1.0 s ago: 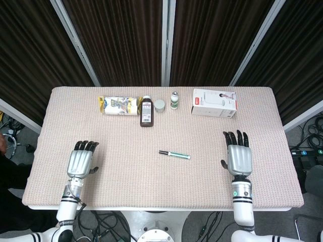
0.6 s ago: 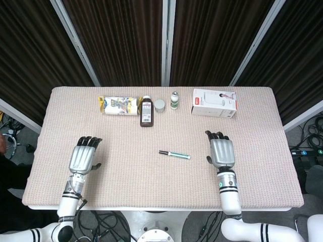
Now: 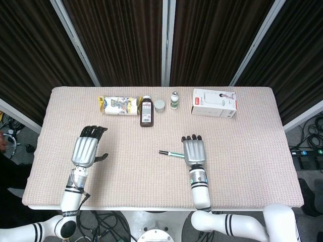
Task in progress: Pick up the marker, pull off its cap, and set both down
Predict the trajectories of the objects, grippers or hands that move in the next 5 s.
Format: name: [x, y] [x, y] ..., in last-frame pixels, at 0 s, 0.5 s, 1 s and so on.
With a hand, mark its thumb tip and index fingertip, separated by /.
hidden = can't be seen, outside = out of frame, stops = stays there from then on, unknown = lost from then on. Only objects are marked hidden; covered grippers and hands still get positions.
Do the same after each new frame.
green and white marker: [177, 155] [177, 155] [177, 155] [178, 156] [181, 150] [181, 132] [170, 125] [162, 125] [160, 126] [157, 127] [155, 128]
black marker cap: [164, 152] [164, 152] [164, 152] [164, 155] [166, 151] [166, 132] [154, 126] [146, 126] [145, 128] [141, 129] [140, 130]
left robot hand: [107, 154]/[107, 129] [110, 157]/[110, 132] [110, 159]/[110, 134] [112, 159]/[112, 134] [112, 158]/[112, 133] [118, 149]/[117, 125] [130, 140]/[127, 118] [136, 136]/[133, 118] [138, 133]/[135, 120] [138, 133]/[136, 123] [137, 133]/[135, 126]
right robot hand: [186, 154]/[183, 140] [179, 156]/[176, 146] [180, 157]/[178, 146] [180, 158]/[178, 147] [183, 152]/[181, 143] [185, 134]/[183, 124] [173, 127]/[171, 117] [166, 127]/[163, 116] [164, 128]/[161, 118] [160, 129]/[157, 119] [159, 129]/[156, 120]

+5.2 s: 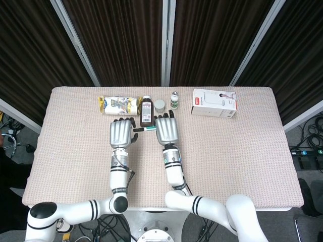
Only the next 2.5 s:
green and white marker: [154, 128] [154, 128] [155, 129] [165, 133] [177, 140] [177, 143]
black marker cap: [139, 130] [139, 130] [138, 130] [133, 135] [132, 144] [135, 145]
left robot hand: [137, 134]/[134, 127] [137, 132]/[135, 128] [136, 132]/[135, 129] [131, 137]/[129, 134] [130, 146]/[128, 141] [126, 150]/[121, 135]
right robot hand: [158, 130]/[155, 120] [158, 130]/[155, 121] [159, 130]/[156, 121] [169, 134]/[166, 125] [182, 142]/[179, 133] [185, 149]/[184, 132]

